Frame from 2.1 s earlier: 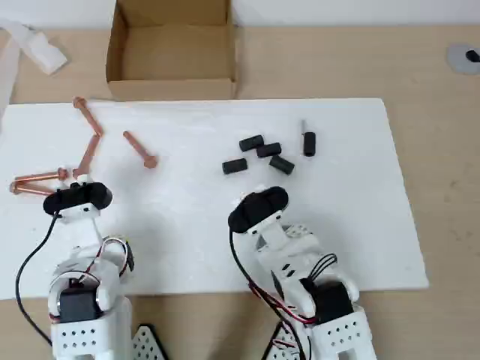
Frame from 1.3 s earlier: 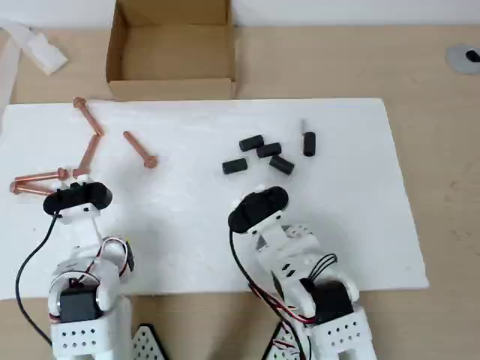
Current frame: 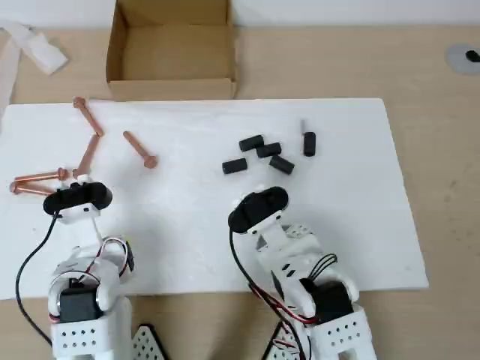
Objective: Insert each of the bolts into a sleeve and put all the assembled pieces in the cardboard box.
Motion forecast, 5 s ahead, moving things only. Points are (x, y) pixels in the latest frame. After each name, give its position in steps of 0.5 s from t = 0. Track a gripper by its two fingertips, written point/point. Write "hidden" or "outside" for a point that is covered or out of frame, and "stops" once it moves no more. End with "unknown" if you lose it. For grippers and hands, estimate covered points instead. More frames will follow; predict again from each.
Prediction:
left gripper: (96, 229)/(103, 228) (91, 228)/(102, 229) (70, 200)/(82, 200) (46, 165)/(57, 164) (50, 137)/(69, 128) (67, 127)/(89, 112) (72, 126)/(92, 113) (77, 126)/(95, 115) (79, 124)/(94, 113) (85, 121)/(93, 116) (78, 124)/(86, 121)
right gripper: (253, 218)/(261, 214) (253, 219)/(261, 216) (266, 201)/(274, 197) (282, 177)/(291, 174) (270, 167)/(279, 163) (266, 168)/(275, 164) (265, 168)/(275, 164) (265, 168)/(275, 164) (265, 168)/(275, 164) (265, 168)/(275, 164) (256, 169)/(265, 159)

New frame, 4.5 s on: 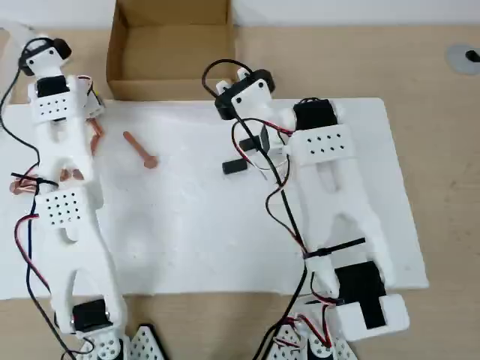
copper bolt: (89, 116) (82, 122) (75, 127) (71, 130) hidden hidden hidden hidden hidden (24, 107) (85, 78)
copper bolt: (87, 157) (84, 163) (80, 169) (78, 173) (78, 173) (78, 173) (78, 173) (78, 173) (78, 173) (78, 173) hidden
black sleeve: (235, 166) (235, 166) (235, 166) (235, 166) hidden hidden hidden hidden hidden hidden (277, 165)
left gripper: (85, 121)/(93, 116) (78, 124)/(86, 121) (70, 127)/(80, 125) (50, 136)/(57, 134) (8, 155)/(9, 151) (0, 164)/(0, 160) (0, 171)/(0, 167) (0, 177)/(0, 173) (0, 159)/(0, 155) (28, 118)/(38, 113) (88, 91)/(101, 87)
right gripper: (265, 168)/(275, 164) (256, 169)/(265, 159) (246, 170)/(255, 155) (238, 172)/(246, 153) (233, 176)/(237, 152) (233, 175)/(234, 154) (233, 174)/(234, 157) (233, 173)/(233, 159) (234, 124)/(243, 115) (281, 110)/(296, 105) (269, 174)/(286, 167)

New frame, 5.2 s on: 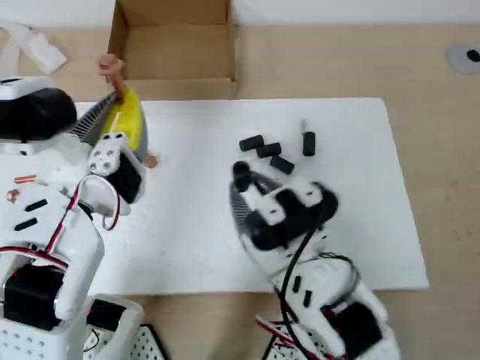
copper bolt: (116, 79) (123, 85) (162, 114) (178, 136) (179, 152) (181, 168) (180, 167) (179, 155) (177, 142) (176, 137) (175, 137)
black sleeve: (241, 175) (204, 184) (196, 190) (196, 192) (201, 190) (205, 188) (206, 186) (203, 185) (200, 184) stops
left gripper: (117, 92)/(130, 89) (125, 101)/(137, 96) (159, 127)/(172, 126) (174, 145)/(187, 145) (176, 158)/(190, 158) (178, 171)/(192, 170) (177, 170)/(191, 169) (176, 159)/(189, 158) (174, 148)/(187, 148) (173, 142)/(186, 143) (172, 141)/(186, 142)
right gripper: (233, 185)/(251, 174) (197, 192)/(214, 180) (189, 199)/(205, 184) (189, 201)/(205, 185) (193, 200)/(209, 184) (198, 198)/(214, 183) (198, 197)/(215, 182) (195, 196)/(212, 181) (192, 196)/(210, 180) stops

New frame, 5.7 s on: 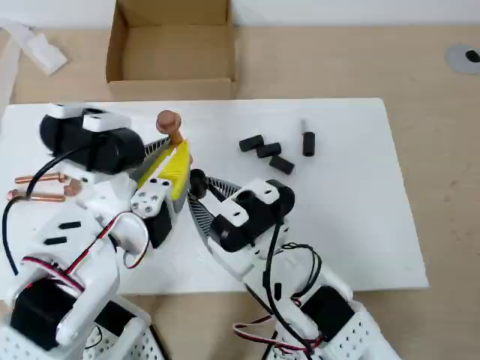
copper bolt: (175, 137) (183, 149) (186, 152) (186, 152) (187, 151) (187, 152) (192, 165) (200, 166) (206, 146) hidden hidden
black sleeve: (197, 183) (198, 186) (198, 187) (198, 187) (198, 187) (198, 187) (198, 187) hidden (207, 160) hidden hidden
left gripper: (172, 139)/(185, 140) (179, 153)/(193, 155) (181, 156)/(195, 157) (182, 155)/(195, 157) (182, 155)/(195, 156) (182, 156)/(196, 158) (184, 164)/(200, 168) (157, 169)/(173, 173) (85, 162)/(92, 162) (39, 160)/(47, 159) (42, 167)/(53, 165)
right gripper: (189, 195)/(207, 178) (191, 198)/(207, 180) (192, 199)/(207, 181) (192, 199)/(207, 181) (192, 199)/(207, 181) (192, 199)/(207, 181) (192, 199)/(207, 181) (195, 186)/(211, 172) (193, 128)/(209, 119) (186, 71)/(201, 64) (189, 75)/(204, 67)

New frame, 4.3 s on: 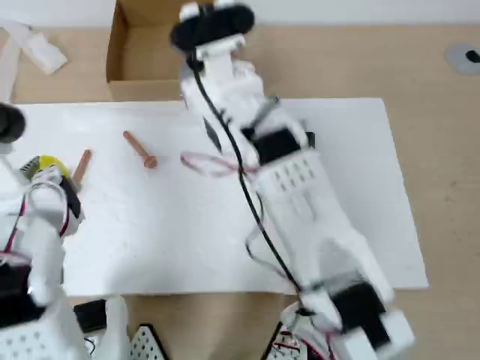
left gripper: (37, 157)/(45, 157) (41, 164)/(50, 163) (44, 171)/(56, 168) (47, 168)/(71, 161) (49, 172)/(74, 172) (32, 172)/(33, 189) (34, 169)/(30, 188) (41, 167)/(40, 182) (49, 164)/(49, 177) (41, 147)/(40, 157) (29, 125)/(27, 135)
right gripper: (185, 69)/(199, 62) (188, 73)/(203, 66) (191, 77)/(206, 69) (190, 77)/(213, 62) (203, 71)/(229, 53) (239, 69)/(260, 56) (244, 70)/(263, 58) (240, 71)/(259, 59) (236, 72)/(254, 60) stops

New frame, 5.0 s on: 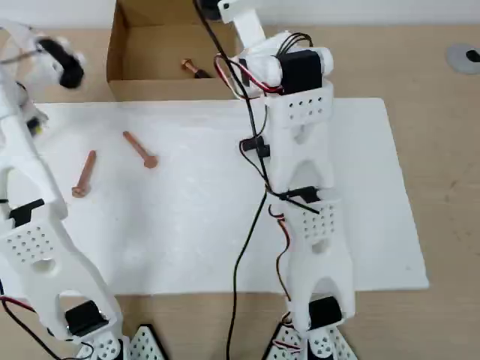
copper bolt: hidden hidden (0, 161) (4, 168) (9, 175) (11, 178) (9, 177) (11, 179) (25, 161) (42, 138) (82, 124)
copper bolt: hidden (39, 223) (41, 236) (42, 236) stops
left gripper: (29, 125)/(27, 135) outside (0, 155)/(0, 149) (1, 163)/(5, 157) (2, 171)/(10, 165) (3, 175)/(12, 170) (2, 174)/(11, 169) (3, 177)/(13, 172) (19, 162)/(29, 158) (38, 142)/(49, 139) (78, 124)/(90, 121)
right gripper: (234, 72)/(253, 60) (244, 128)/(264, 120) (257, 159)/(271, 141) (263, 166)/(276, 146) (269, 173)/(281, 151) (273, 177)/(283, 155) (276, 172)/(285, 156) (278, 157)/(287, 144) (267, 151)/(278, 140) (252, 148)/(266, 139) (225, 164)/(240, 152)

